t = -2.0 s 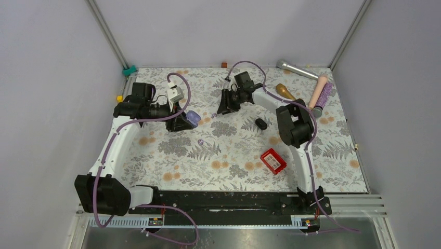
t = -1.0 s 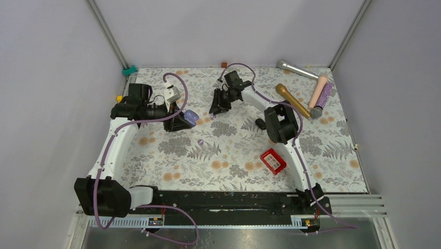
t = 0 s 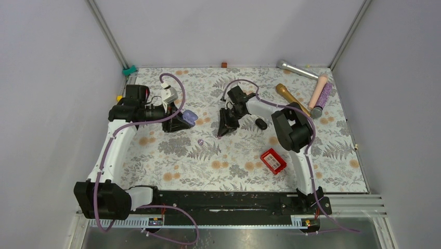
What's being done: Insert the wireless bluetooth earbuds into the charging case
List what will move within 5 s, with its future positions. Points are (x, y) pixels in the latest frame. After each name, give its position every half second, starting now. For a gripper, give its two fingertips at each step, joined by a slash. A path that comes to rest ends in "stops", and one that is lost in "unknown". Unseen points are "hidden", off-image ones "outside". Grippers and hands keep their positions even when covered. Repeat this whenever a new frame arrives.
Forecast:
lavender charging case: (190, 118) (190, 118) (189, 118) (189, 118) (189, 118) (189, 117) (189, 117) (189, 117) (189, 117) (188, 117) (190, 109)
purple earbud: (219, 137) (218, 136) (218, 136) (218, 136) (218, 137) (217, 139) (216, 138) (215, 134) (218, 120) (226, 111) (234, 108)
robot's right gripper: (219, 135)/(221, 135) (217, 130)/(219, 130) (217, 127)/(220, 126) (219, 130)/(221, 130) (218, 134)/(220, 134) (217, 137)/(219, 137) (217, 137)/(218, 137) (215, 130)/(216, 130) (218, 118)/(218, 118) (227, 107)/(227, 107) (237, 105)/(237, 104)

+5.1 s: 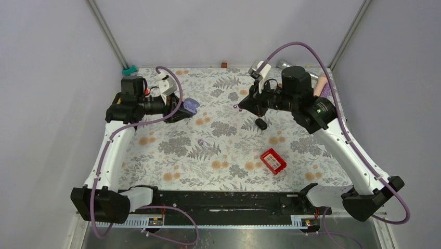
lavender charging case: (191, 105) (199, 113) (206, 120) (214, 127) (217, 127) (217, 127) (217, 127) (217, 127) (218, 126) (221, 124) (225, 124)
purple earbud: (237, 107) (238, 116) (239, 125) (237, 131) (231, 129) (228, 130) (225, 133) (224, 135) (225, 135) (227, 130) (227, 126)
robot's left gripper: (191, 109)/(193, 114) (209, 107)/(210, 113) (214, 123)/(213, 128) (215, 130)/(214, 135) (217, 130)/(216, 135) (218, 129)/(216, 135) (218, 129)/(217, 134) (218, 129)/(217, 134) (218, 129)/(217, 134) (221, 125)/(221, 129) (225, 127)/(224, 131)
robot's right gripper: (239, 104)/(239, 104) (244, 109)/(244, 109) (246, 117)/(247, 117) (239, 129)/(239, 128) (231, 125)/(231, 125) (228, 126)/(228, 126) (225, 130)/(225, 129) (224, 131)/(224, 131) (225, 133)/(225, 132) (227, 128)/(227, 127) (229, 123)/(229, 122)

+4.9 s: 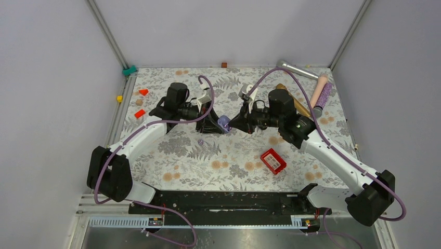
lavender charging case: (225, 124) (224, 123) (224, 123) (223, 123) (223, 123) (221, 122) (219, 121) (196, 109) (183, 116) (182, 120) (181, 120)
purple earbud: (227, 127) (227, 126) (227, 125) (227, 126) (226, 126) (224, 125) (221, 123) (198, 111) (186, 118) (184, 122) (183, 122)
robot's left gripper: (225, 127)/(224, 131) (225, 127)/(224, 131) (225, 127)/(224, 131) (224, 126)/(224, 131) (224, 126)/(224, 131) (224, 126)/(224, 131) (222, 126)/(221, 131) (194, 108)/(196, 113) (181, 120)/(183, 125) stops
robot's right gripper: (229, 123)/(229, 123) (229, 123)/(230, 122) (229, 123)/(230, 122) (227, 123)/(227, 122) (226, 124)/(227, 123) (227, 126)/(229, 122) (234, 118)/(236, 114) (237, 114)/(240, 112) (208, 129)/(210, 128) (196, 143)/(202, 139) (197, 143)/(203, 137)

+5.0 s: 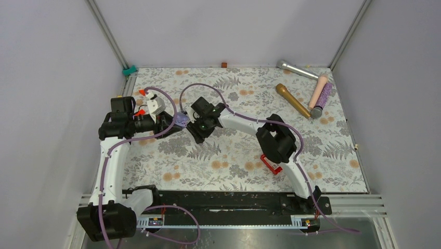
purple earbud: (201, 142) hidden (201, 142) (201, 142) (202, 142) (206, 141) hidden (227, 127) (226, 130) (222, 132) (218, 134)
robot's right gripper: (197, 143)/(203, 137) (198, 145)/(202, 139) (198, 142)/(202, 137) (196, 142)/(200, 136) (198, 140)/(200, 137) (203, 139)/(205, 136) (216, 128)/(218, 126) (226, 123)/(227, 121) (224, 128)/(225, 125) (224, 132)/(225, 129) (217, 133)/(222, 128)

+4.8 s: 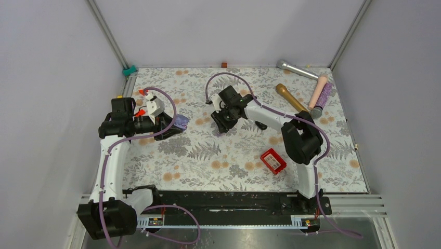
robot's right gripper: (221, 132)/(224, 128) (214, 137)/(220, 133) (212, 135)/(218, 131) (213, 134)/(219, 130) (220, 140)/(224, 133) (223, 143)/(222, 137) (221, 141)/(220, 137) (218, 141)/(217, 136) (218, 139)/(216, 134) (217, 136)/(216, 132) (217, 135)/(217, 132)

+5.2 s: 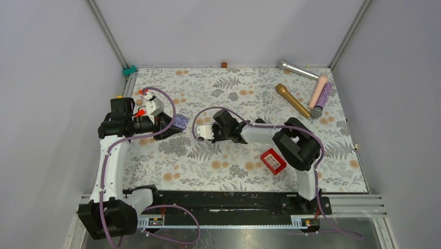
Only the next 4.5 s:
robot's right gripper: (217, 133)/(217, 131) (221, 126)/(221, 124) (213, 134)/(214, 134) (217, 133)/(218, 133) (221, 134)/(224, 134) (226, 133)/(229, 133) (215, 118)/(219, 116) (210, 129)/(214, 128) (211, 124)/(215, 122) (212, 123)/(216, 121)

